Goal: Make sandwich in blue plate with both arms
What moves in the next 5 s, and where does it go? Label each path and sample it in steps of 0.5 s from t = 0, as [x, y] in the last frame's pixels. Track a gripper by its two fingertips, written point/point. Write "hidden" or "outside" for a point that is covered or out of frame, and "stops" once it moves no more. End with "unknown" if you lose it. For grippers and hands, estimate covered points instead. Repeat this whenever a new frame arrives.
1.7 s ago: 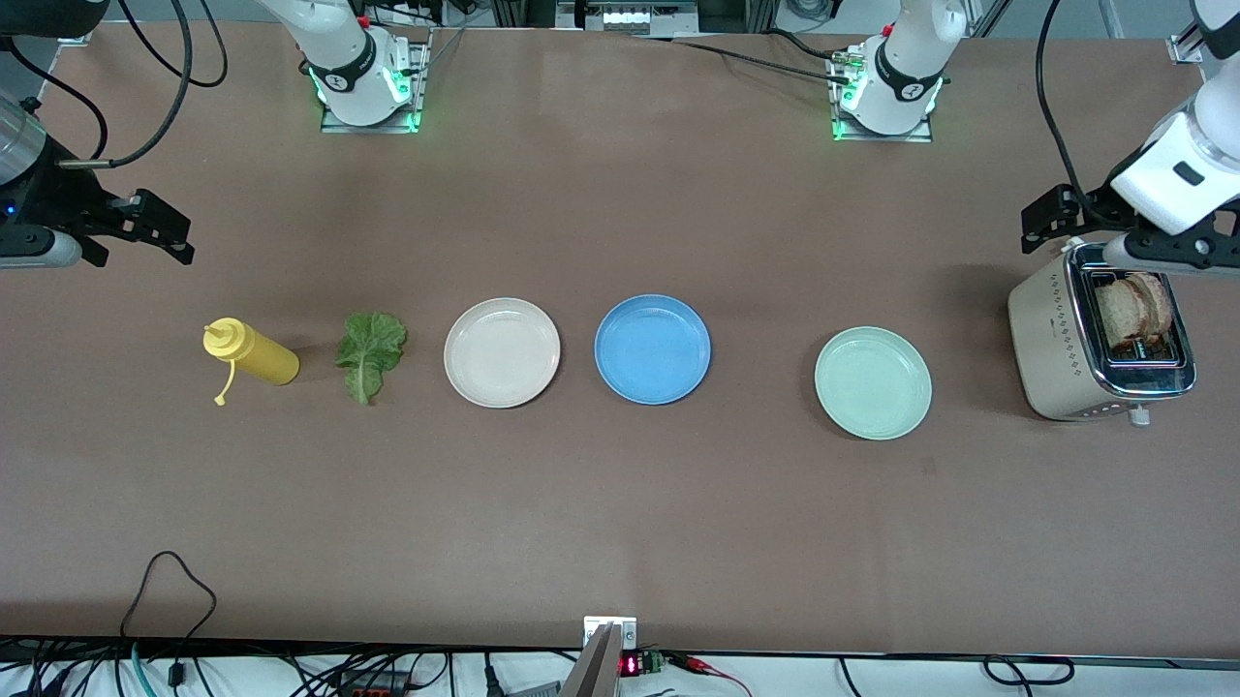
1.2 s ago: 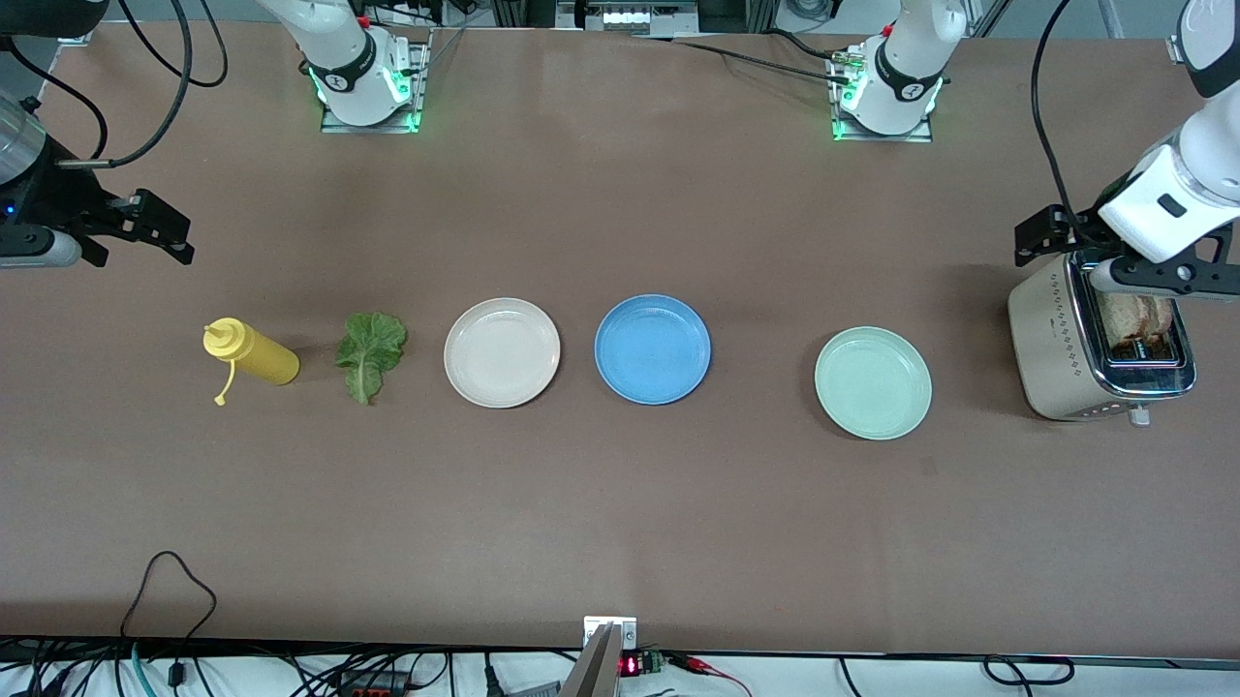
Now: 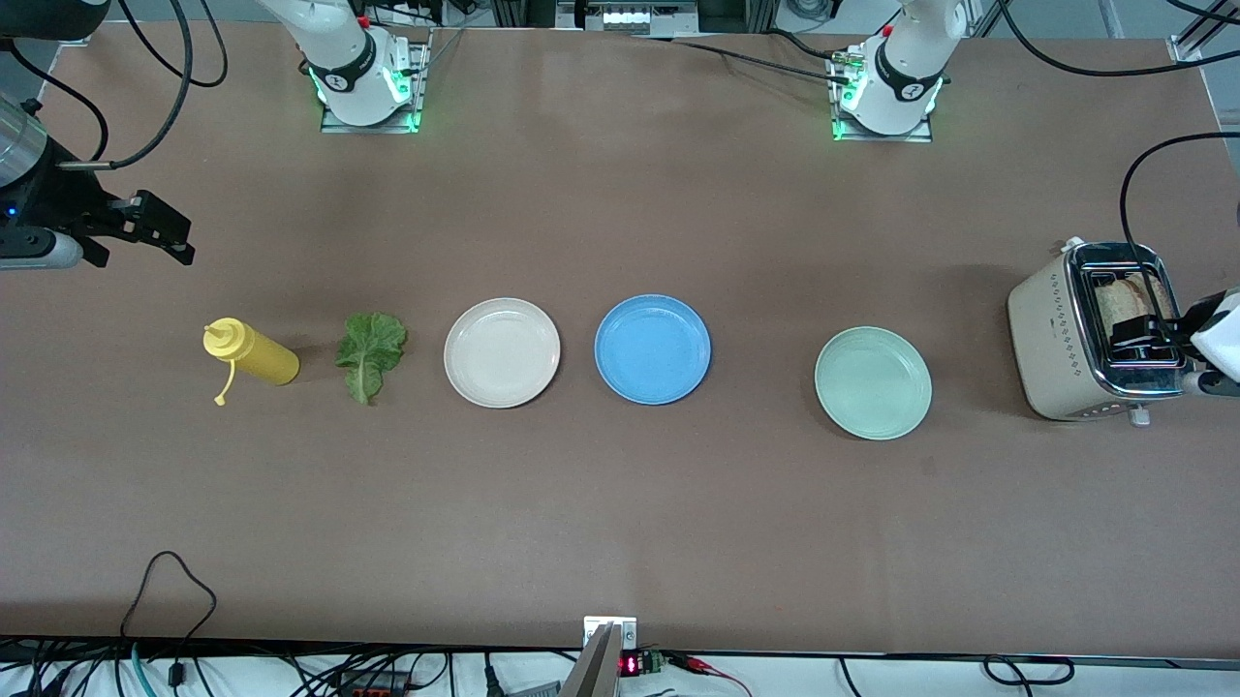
slice of bread: [1112, 316] [1112, 316] [1112, 316] [1112, 316] [1112, 316] [1110, 316] [1148, 308] [1121, 315] [962, 298] [785, 302] [684, 316]
robot's left gripper: [1114, 345]/[1179, 350] [1098, 347]/[1158, 352] [1087, 335]/[1147, 341] [1085, 320]/[1137, 324] [1100, 308]/[1125, 310] [1110, 309]/[1116, 310] [1159, 296]/[1166, 297] [1156, 291]/[1163, 293] [986, 280]/[991, 282] [800, 287]/[803, 290] [704, 307]/[706, 310]
robot's right gripper: [108, 261]/[187, 259] [109, 261]/[188, 259] [109, 261]/[188, 259] [109, 261]/[188, 259] [109, 261]/[188, 259] [153, 273]/[228, 268] [264, 328]/[327, 318] [303, 363]/[359, 354] [328, 379]/[378, 372] [345, 381]/[373, 377] [358, 380]/[361, 379]

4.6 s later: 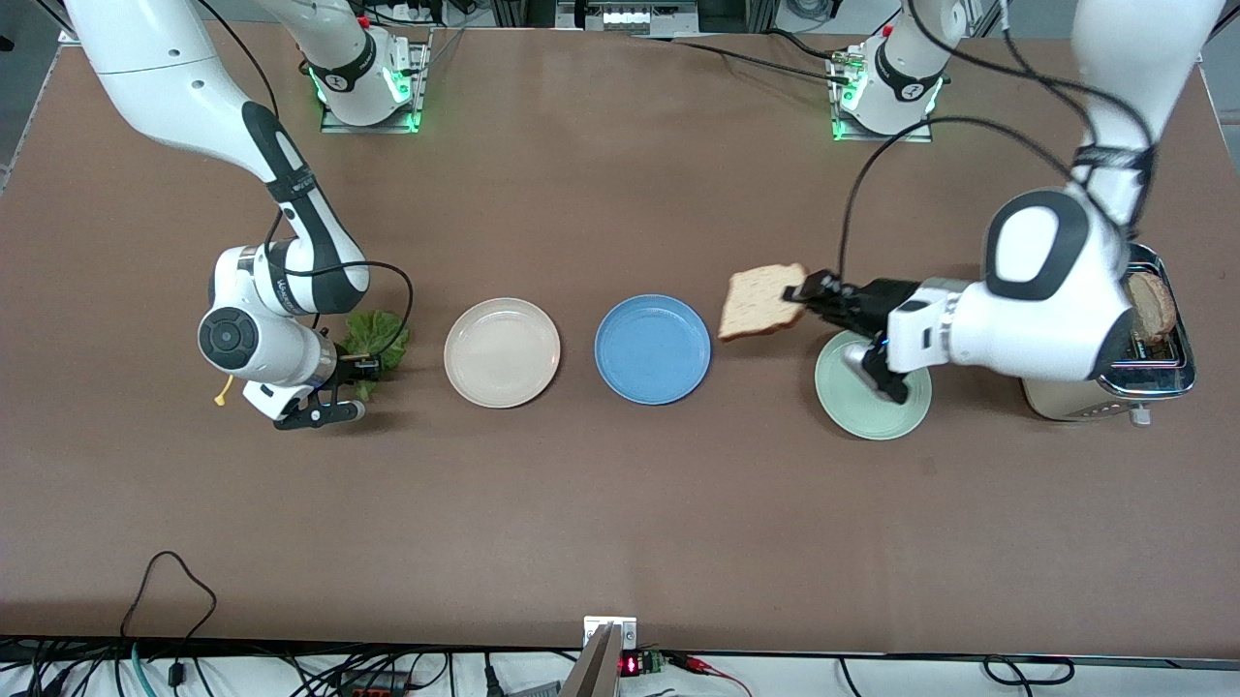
slice of bread: [763, 302] [682, 317] [668, 328] [654, 339] [654, 349] stops
green lettuce leaf: [372, 350] [369, 347] [349, 340] [328, 332] [336, 324] hidden hidden [595, 335] [633, 351] [644, 356] [653, 361]
robot's left gripper: [783, 293]/[786, 295] [701, 309]/[703, 311] [686, 330]/[687, 332] [667, 333]/[669, 336] [672, 330]/[686, 350] [712, 328]/[734, 363] [793, 319]/[822, 361] [903, 294]/[956, 328] [976, 277]/[1045, 305] [1048, 286]/[1127, 293] [1053, 262]/[1128, 265]
robot's right gripper: [347, 381]/[371, 377] [358, 380]/[360, 380] [344, 389]/[346, 389] [310, 375]/[312, 374] [319, 360]/[322, 359] [374, 347]/[376, 345] [511, 309]/[513, 306] [612, 342]/[612, 339] [661, 364]/[662, 362] [671, 363]/[672, 360] [667, 375]/[680, 342]

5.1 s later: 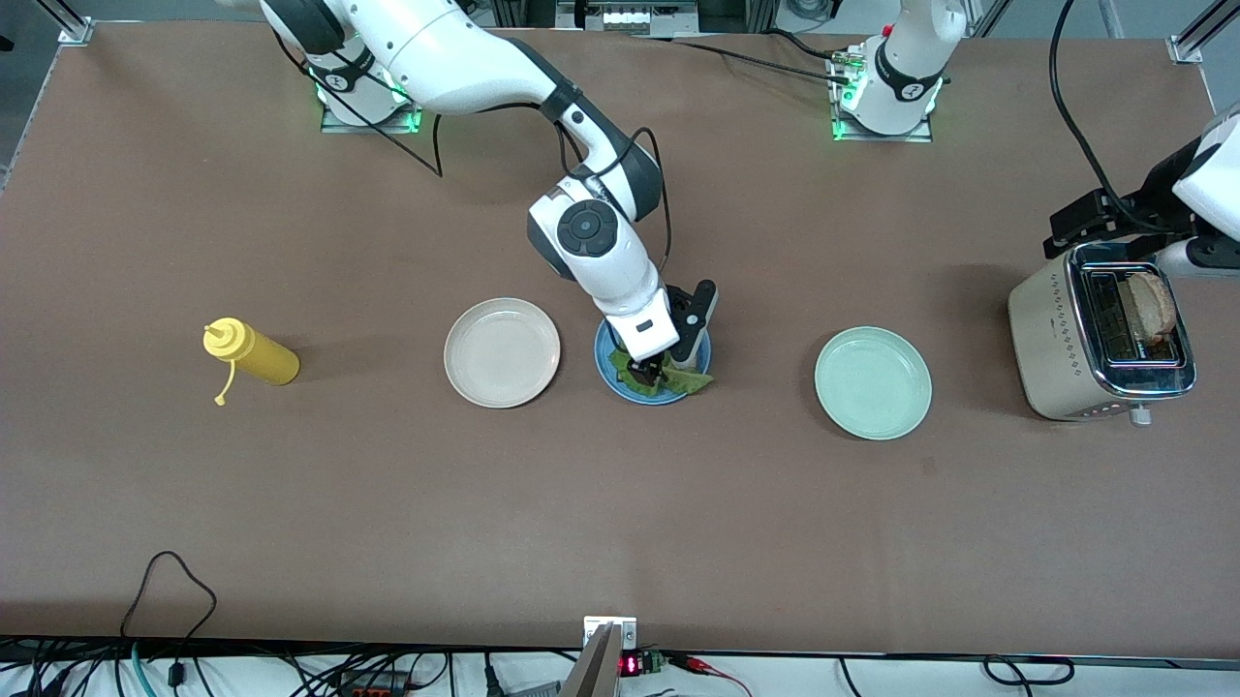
yellow squeeze bottle: [252, 350] [252, 350] [252, 350] [252, 350] [252, 350] [252, 350] [252, 350] [253, 352] [253, 355] [285, 369] [339, 392]
robot's right gripper: [661, 379]/[679, 336] [564, 402]/[597, 350] [378, 423]/[422, 363] [227, 397]/[250, 331] [145, 349]/[159, 285] [194, 357]/[209, 305] [227, 369]/[244, 321] [256, 380]/[271, 331] [272, 376]/[282, 344] [286, 374]/[292, 352] [346, 407]/[348, 383]

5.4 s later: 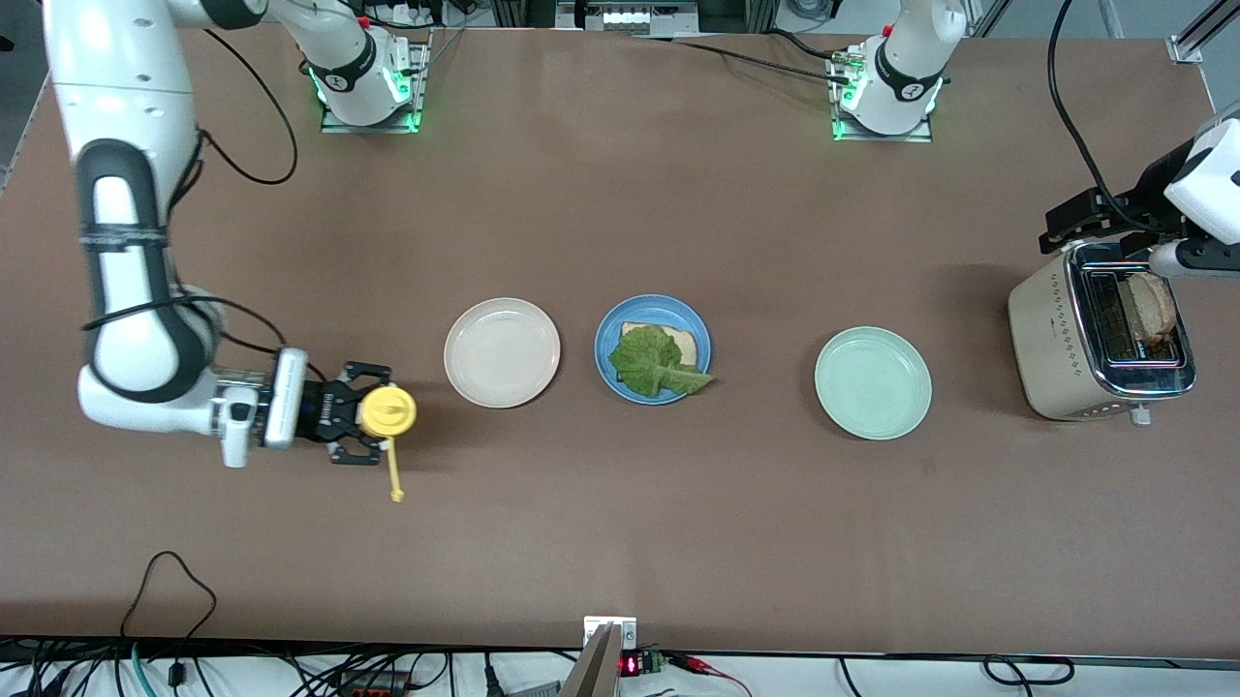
yellow squeeze bottle: [386, 410] [465, 417] [516, 405] [537, 383] [547, 354] [551, 336] [530, 342] [508, 348] [460, 361] [358, 370] [263, 356]
robot's left gripper: [1044, 246]/[1118, 250] [1044, 246]/[1118, 250] [1045, 246]/[1119, 250] [1045, 246]/[1119, 250] [1045, 246]/[1119, 250] [1045, 246]/[1119, 250] [1045, 246]/[1119, 250] [1045, 246]/[1119, 249] [1049, 247]/[1124, 251] [1037, 256]/[1111, 262] [1092, 260]/[1177, 263]
robot's right gripper: [413, 432]/[416, 406] [479, 441]/[483, 417] [529, 425]/[533, 402] [537, 408]/[539, 387] [542, 379]/[540, 359] [550, 364]/[545, 345] [550, 364]/[545, 345] [525, 372]/[525, 351] [451, 388]/[456, 362] [353, 395]/[358, 367] [277, 377]/[279, 350]

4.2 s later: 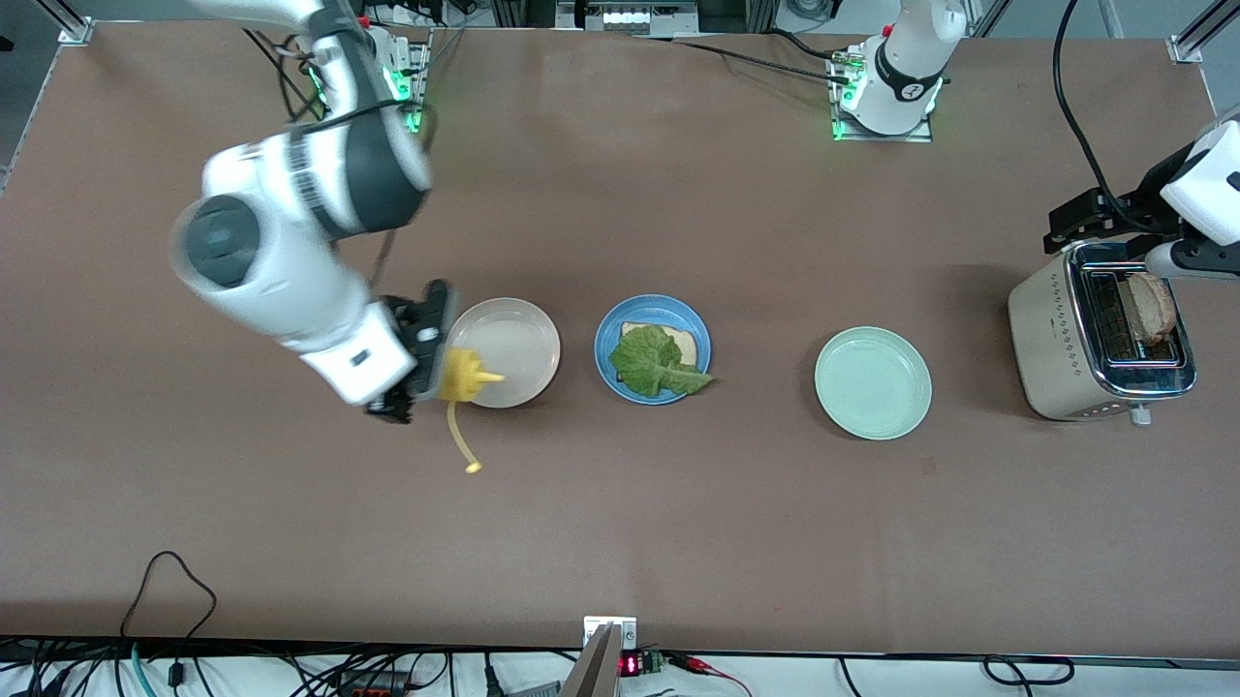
slice of bread: [1141, 310] [1141, 310] [1141, 310] [1141, 310] [1141, 310] [1141, 310] [1143, 312] [1166, 301] [1208, 277] [1073, 271] [888, 279]
yellow squeeze bottle: [434, 368] [308, 372] [234, 345] [232, 343] [243, 343] stops
robot's left gripper: [1048, 247]/[1124, 252] [1040, 260]/[1115, 266] [1127, 268]/[1215, 272] [1169, 303]/outside [1150, 304]/[1219, 307] [1136, 309]/[1186, 311] [1143, 301]/[1151, 301] [1184, 292]/[1193, 292] outside [1090, 253]/[1096, 256] [888, 236]/[892, 239]
robot's right gripper: [415, 395]/[421, 368] [317, 390]/[322, 362] [260, 366]/[262, 340] [263, 358]/[265, 335] [272, 356]/[276, 335] [270, 352]/[275, 332] [261, 358]/[271, 323] [234, 363]/[248, 315] [170, 354]/[182, 302] [105, 346]/[118, 286] [95, 345]/[123, 281]

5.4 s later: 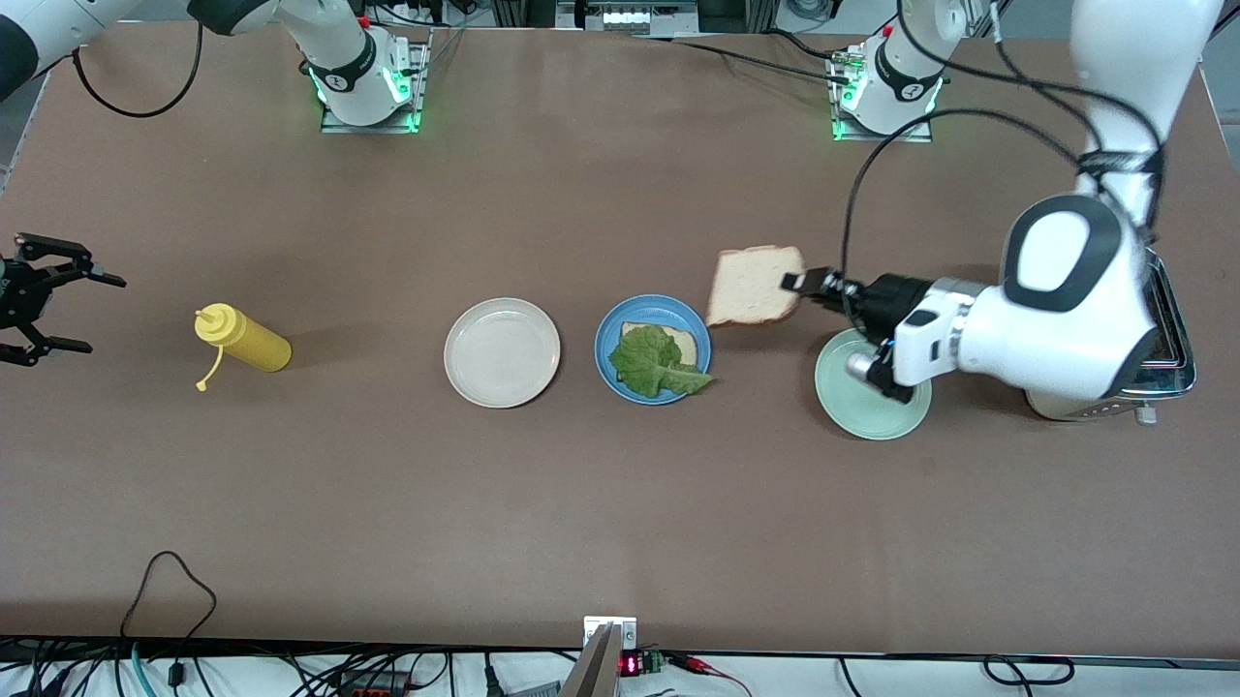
slice of bread: [756, 285] [683, 323] [663, 342] [650, 350] [655, 352] stops
robot's left gripper: [784, 280]/[787, 282] [709, 317]/[712, 319] [691, 334]/[692, 336] [674, 341]/[676, 343] [681, 344]/[683, 347] [686, 340]/[698, 360] [708, 339]/[726, 368] [778, 311]/[812, 342] [888, 276]/[943, 306] [992, 250]/[1072, 272] [1038, 244]/[1124, 243]
robot's right gripper: [93, 345]/[124, 285] [144, 363]/[183, 311] [141, 344]/[197, 299] [146, 302]/[215, 275] [140, 258]/[213, 238] [130, 256]/[206, 237] [126, 251]/[202, 245] [117, 250]/[195, 246] stops

